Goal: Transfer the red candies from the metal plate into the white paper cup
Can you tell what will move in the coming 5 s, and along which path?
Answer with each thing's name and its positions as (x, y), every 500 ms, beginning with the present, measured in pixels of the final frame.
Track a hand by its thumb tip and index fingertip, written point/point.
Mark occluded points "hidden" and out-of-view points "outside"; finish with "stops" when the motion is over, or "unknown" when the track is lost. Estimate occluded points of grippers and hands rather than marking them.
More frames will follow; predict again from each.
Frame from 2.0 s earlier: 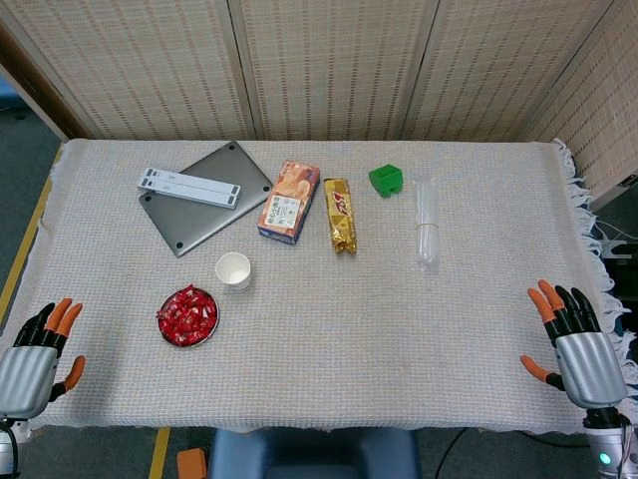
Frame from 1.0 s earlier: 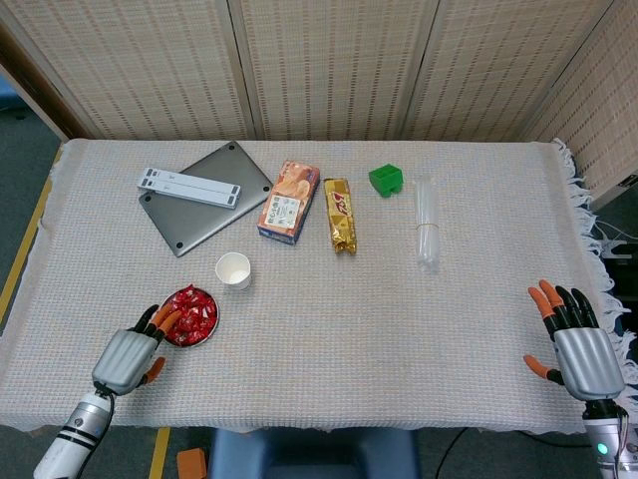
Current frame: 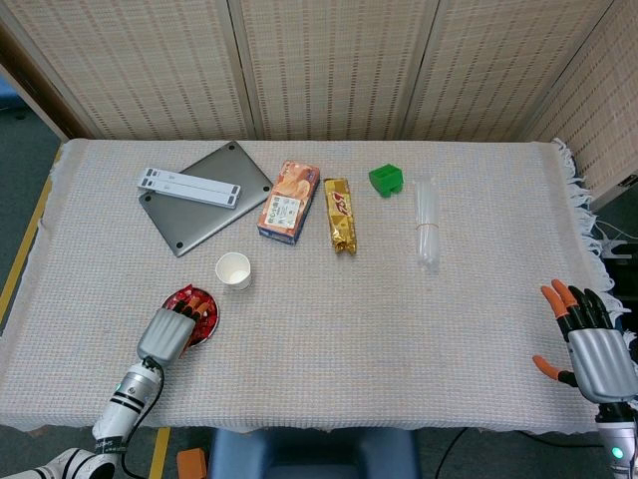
red wrapped candy: (191, 316) (191, 319) (188, 315) (206, 280) hidden hidden hidden hidden (238, 275) stops
left robot hand: (189, 339)/(208, 304) (191, 331)/(200, 312) (189, 324)/(196, 309) (210, 289)/(215, 271) (240, 274)/(247, 257) (247, 271)/(256, 254) (247, 271)/(260, 251) (240, 278)/(254, 249) (205, 306)/(221, 264) (170, 331)/(184, 289) (172, 332)/(184, 299)
right robot hand: (534, 357)/(542, 287) (531, 359)/(538, 289) (528, 360)/(533, 290) (531, 357)/(539, 287) (540, 354)/(551, 284) (545, 352)/(558, 282) (545, 352)/(559, 281) (545, 353)/(558, 283) (541, 355)/(554, 285) (537, 357)/(548, 287) (537, 357)/(548, 287)

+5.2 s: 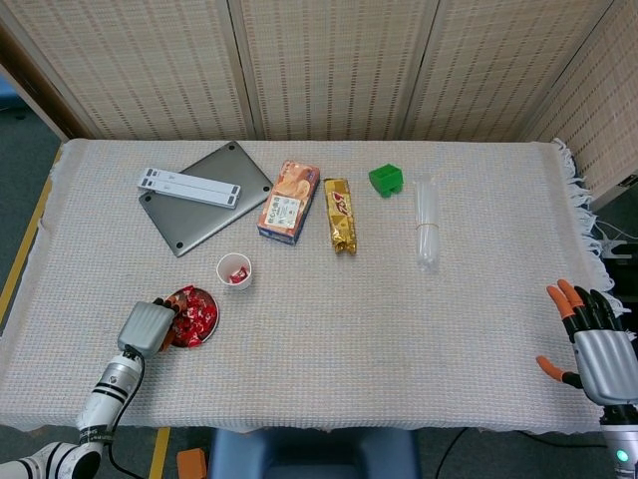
red wrapped candy: (178, 317) (177, 320) hidden (171, 306) (200, 271) hidden (239, 274) stops
left robot hand: (172, 332)/(184, 302) (177, 331)/(185, 308) (180, 322)/(183, 308) (177, 309)/(181, 293) (208, 272)/(212, 255) (247, 267)/(253, 252) (222, 292)/(234, 262) (195, 325)/(211, 284) (190, 334)/(202, 301) (190, 331)/(198, 307) (192, 326)/(198, 307)

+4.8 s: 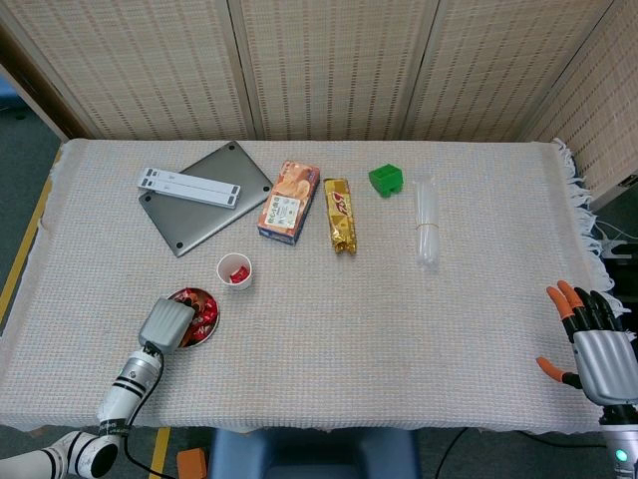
red wrapped candy: hidden hidden hidden (209, 283) (229, 262) hidden hidden hidden hidden (229, 272) (229, 272)
red wrapped candy: (201, 333) (209, 334) (216, 342) stops
left robot hand: (190, 328)/(198, 307) (193, 322)/(198, 306) (196, 312)/(200, 297) (214, 290)/(217, 275) (240, 268)/(244, 252) (249, 263)/(253, 248) (245, 264)/(248, 250) (243, 268)/(248, 250) (244, 270)/(258, 243) (194, 313)/(206, 281) (146, 346)/(151, 309)
right robot hand: (537, 359)/(548, 288) (538, 359)/(548, 288) (539, 359)/(549, 288) (541, 357)/(551, 288) (544, 356)/(557, 286) (549, 356)/(564, 285) (548, 355)/(562, 285) (548, 355)/(562, 285) (548, 355)/(562, 285) (541, 361)/(553, 290) (532, 364)/(540, 293)

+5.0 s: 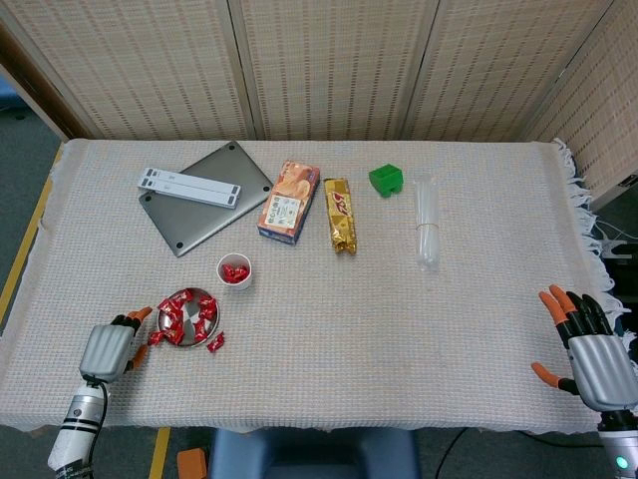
metal plate: (188, 317) (191, 317) (204, 313) (198, 318) stops
red wrapped candy: (157, 338) (158, 337) (169, 339) (165, 344) (162, 344) (158, 343) (173, 314) (222, 280) hidden (236, 273) (236, 273)
red wrapped candy: (174, 333) (176, 333) (189, 330) (187, 335) (185, 338) (185, 338) (185, 338) (185, 338) hidden hidden (184, 335)
left robot hand: (146, 346)/(151, 309) (161, 355)/(166, 317) (173, 355)/(179, 324) (171, 350)/(173, 330) (171, 347)/(170, 328) (167, 345)/(166, 325) (186, 315)/(187, 294) (238, 278)/(245, 257) (241, 284)/(252, 263) (222, 323)/(236, 299) (226, 354)/(242, 330)
right robot hand: (532, 364)/(540, 293) (532, 364)/(540, 293) (534, 365)/(543, 293) (534, 366)/(542, 294) (535, 365)/(543, 294) (536, 365)/(544, 294) (534, 365)/(542, 293) (543, 360)/(553, 290) (543, 362)/(554, 290) (536, 367)/(544, 295) (532, 372)/(538, 300)

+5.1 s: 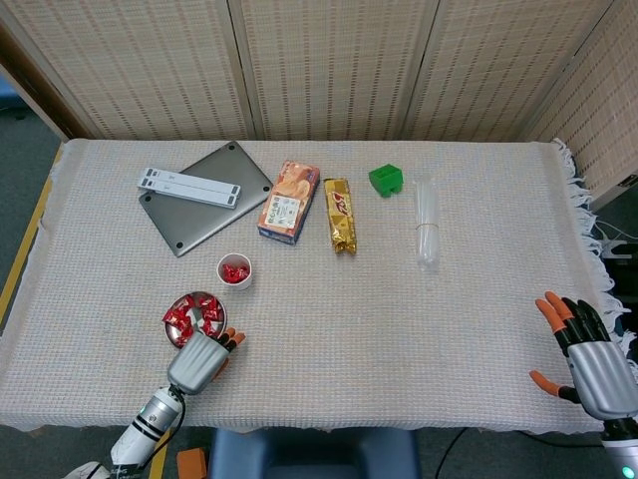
red wrapped candy: hidden hidden hidden (225, 291) (238, 266) stops
left robot hand: (228, 360)/(244, 335) (224, 350)/(231, 333) (226, 330)/(232, 312) (228, 296)/(233, 277) (241, 271)/(246, 252) (232, 274)/(244, 249) (212, 296)/(225, 267) (180, 327)/(192, 296) (175, 335)/(189, 307) (173, 337)/(186, 311) (174, 337)/(183, 315)
right robot hand: (531, 373)/(536, 300) (533, 372)/(540, 299) (535, 370)/(543, 298) (538, 367)/(547, 295) (541, 363)/(551, 291) (540, 365)/(550, 293) (538, 367)/(547, 295) (534, 370)/(542, 298) stops

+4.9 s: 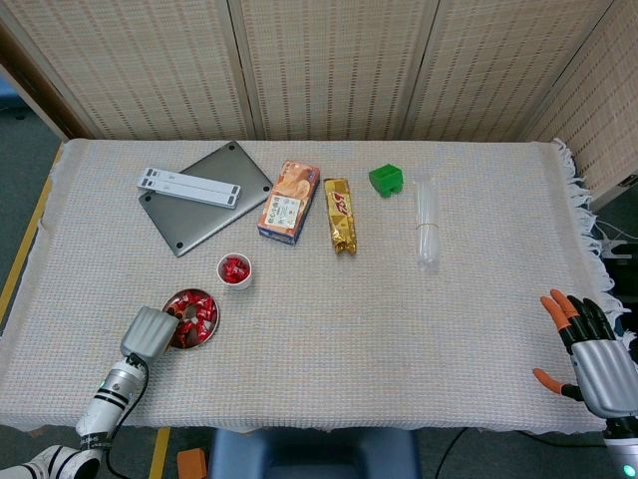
red wrapped candy: (177, 328) (176, 328) (180, 324) (220, 285) hidden hidden hidden hidden (226, 269) stops
left robot hand: (173, 337)/(182, 315) (176, 334)/(183, 315) (182, 329)/(188, 312) (224, 289)/(228, 272) (247, 268)/(255, 248) (250, 265)/(264, 236) (244, 269)/(260, 234) (241, 271)/(257, 230) (241, 274)/(257, 228) (215, 306)/(230, 265) (193, 331)/(207, 298)

